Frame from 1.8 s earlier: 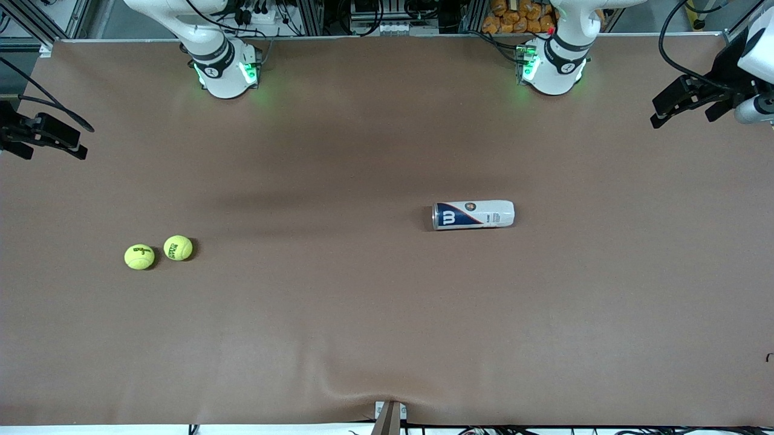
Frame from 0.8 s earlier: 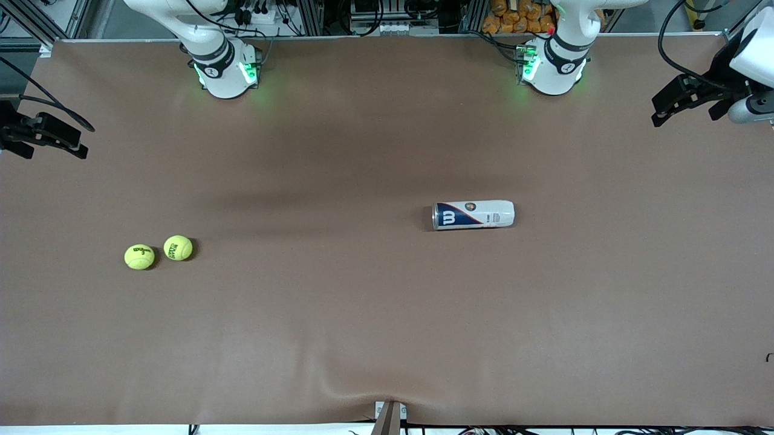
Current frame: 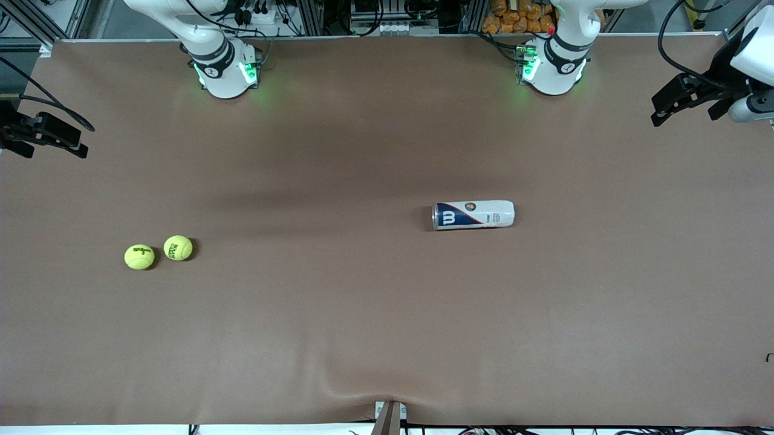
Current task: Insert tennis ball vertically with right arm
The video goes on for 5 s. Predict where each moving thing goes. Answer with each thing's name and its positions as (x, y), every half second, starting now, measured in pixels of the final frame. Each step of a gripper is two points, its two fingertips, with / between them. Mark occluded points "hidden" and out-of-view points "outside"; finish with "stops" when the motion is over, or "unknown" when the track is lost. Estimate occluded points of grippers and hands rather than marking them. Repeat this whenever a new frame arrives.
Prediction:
robot's left gripper: (655, 123)/(707, 117) (653, 125)/(705, 119) (612, 141)/(662, 139) (565, 154)/(614, 157) (535, 172)/(578, 186) (543, 194)/(576, 220) (543, 210)/(565, 243) (540, 210)/(557, 244) (515, 206)/(530, 239) (493, 199)/(505, 231) (492, 186)/(498, 217)

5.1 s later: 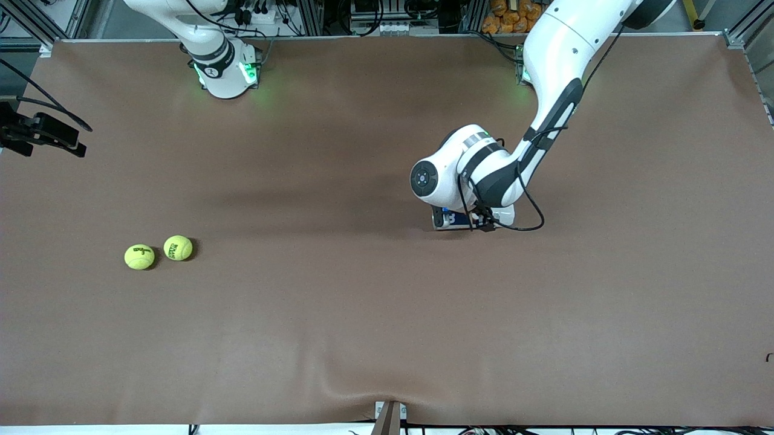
white and blue tennis ball can: (473, 215) (473, 215) (473, 215) (473, 215) (469, 215) (458, 214) (427, 214) (370, 213) (319, 210) (323, 223) (328, 222)
robot's left gripper: (490, 189)/(496, 220) (488, 193)/(493, 223) (487, 193)/(492, 223) (487, 195)/(493, 224) (488, 199)/(493, 221) (484, 202)/(487, 220) (448, 205)/(450, 224) (382, 208)/(388, 226) (323, 206)/(334, 222) (322, 225)/(334, 242) (324, 223)/(335, 242)
robot's right gripper: (33, 152)/(83, 152) (33, 152)/(83, 152) (34, 151)/(83, 152) (34, 151)/(83, 152) (34, 151)/(83, 152) (34, 151)/(83, 152) (34, 151)/(83, 152) (22, 150)/(72, 152) (48, 186)/(93, 188) (86, 227)/(124, 231) (128, 240)/(160, 245)

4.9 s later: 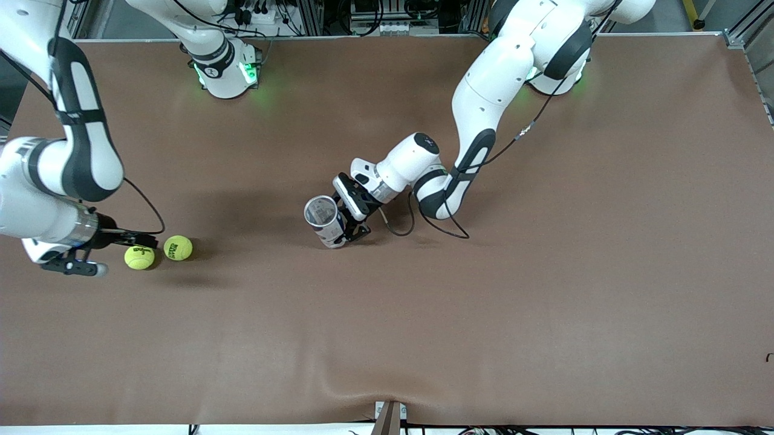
yellow tennis ball: (178, 248) (178, 248) (178, 248) (181, 248) (175, 246) (218, 237) (290, 217) (316, 209) (321, 213) (325, 218) (327, 221)
robot's right gripper: (121, 240)/(154, 245) (146, 243)/(176, 247) (155, 245)/(185, 249) (172, 246)/(195, 250) (163, 243)/(185, 247) (206, 233)/(228, 243) (288, 212)/(309, 226) (308, 201)/(329, 214) (311, 198)/(333, 213) (302, 194)/(332, 214) (195, 223)/(227, 241)

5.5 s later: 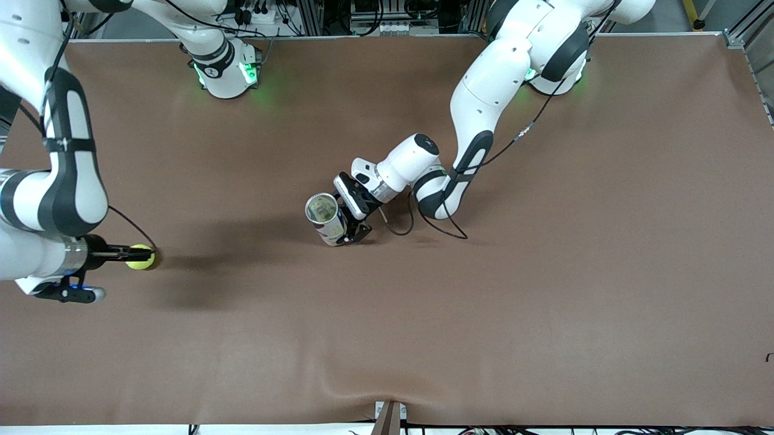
yellow tennis ball: (139, 256) (139, 256) (139, 256) (139, 256) (135, 259) (191, 254) (281, 227) (322, 212) (328, 212) (326, 216) (325, 217)
robot's right gripper: (112, 250)/(147, 253) (100, 260)/(134, 260) (114, 260)/(145, 261) (128, 257)/(152, 257) (122, 260)/(144, 260) (185, 251)/(206, 260) (274, 219)/(294, 235) (322, 203)/(342, 220) (318, 203)/(338, 219) (307, 202)/(334, 226) (235, 227)/(264, 252)

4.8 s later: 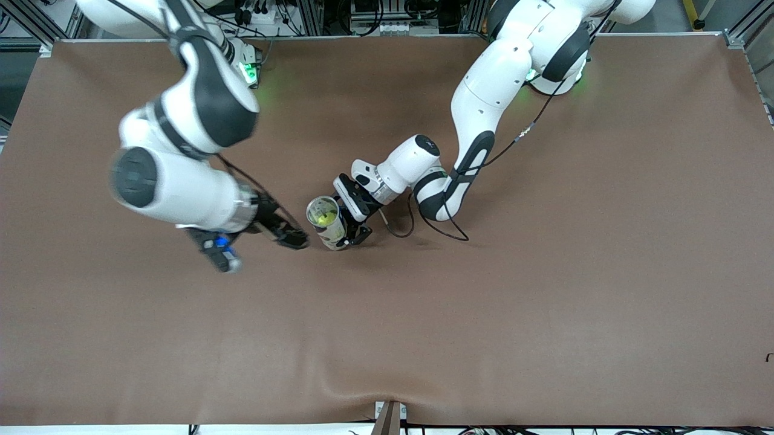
robot's left gripper: (322, 220)/(336, 245) (325, 220)/(341, 246) (345, 218)/(361, 243) (402, 233)/(423, 257) (447, 255)/(472, 276) (469, 262)/(497, 280) (481, 261)/(511, 278) (513, 263)/(546, 276) (538, 258)/(575, 268) (568, 251)/(608, 258) (610, 249)/(653, 252)
robot's right gripper: (278, 209)/(306, 236) (185, 243)/(216, 265) (127, 235)/(167, 244) (74, 172)/(120, 180) (75, 153)/(120, 160) (40, 143)/(92, 150) (33, 142)/(84, 151) stops

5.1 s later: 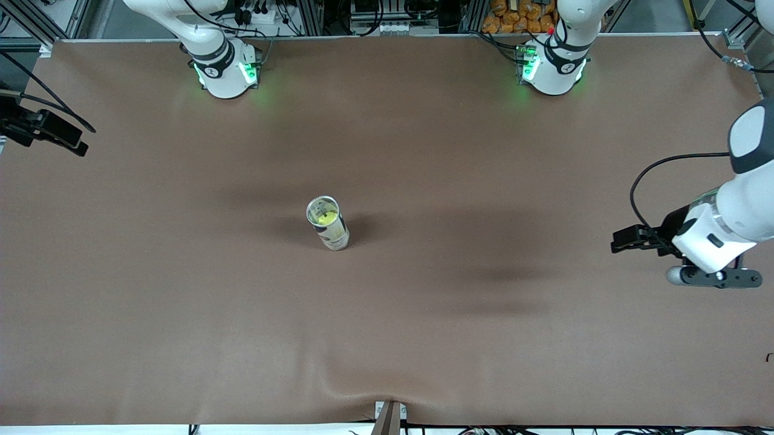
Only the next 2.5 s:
robot's left gripper: (614, 249)/(657, 251) (655, 247)/(700, 247) (667, 236)/(719, 237) (685, 226)/(741, 227) (675, 211)/(730, 210) (674, 184)/(729, 181)

